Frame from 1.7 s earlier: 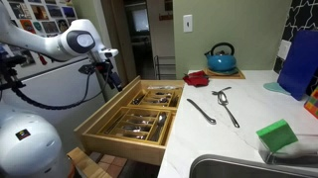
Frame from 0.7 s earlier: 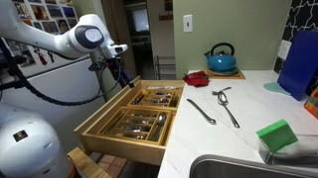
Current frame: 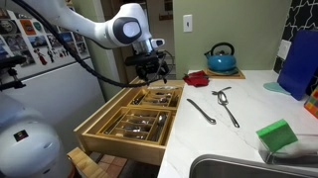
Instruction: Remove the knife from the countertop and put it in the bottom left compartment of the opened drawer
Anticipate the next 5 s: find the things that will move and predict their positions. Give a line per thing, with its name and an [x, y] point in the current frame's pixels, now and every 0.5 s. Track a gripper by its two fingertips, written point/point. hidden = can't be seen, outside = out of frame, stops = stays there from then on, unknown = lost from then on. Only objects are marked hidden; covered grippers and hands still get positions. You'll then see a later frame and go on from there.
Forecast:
silver table knife: [202, 111] [202, 111] [202, 111] [202, 111] [202, 111] [202, 111] [202, 111] [201, 111] [182, 102] [159, 91] [148, 88]
gripper: [166, 83]/[150, 85] [183, 86]/[165, 89] [184, 86]/[166, 89] [193, 97]/[174, 99] [201, 107]/[181, 109] [208, 110]/[190, 112] [208, 112]/[196, 113] [203, 112]/[200, 113] [190, 104]/[187, 104] [162, 90]/[159, 90] [141, 88]/[139, 88]

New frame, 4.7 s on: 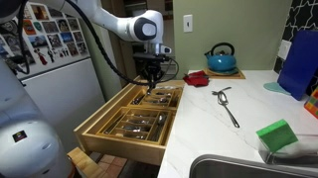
silver table knife: [152, 87] [146, 88] [140, 89] [136, 91] [136, 93] [137, 95] [138, 97] stops
gripper: [154, 88]/[151, 88] [137, 89]/[135, 89] [136, 91]/[134, 91] [137, 91]/[135, 91] [135, 92]/[133, 92] [134, 96]/[132, 96] [137, 96]/[135, 96] [140, 97]/[138, 97] [141, 97]/[139, 97] [142, 95]/[135, 95] [143, 85]/[134, 85]

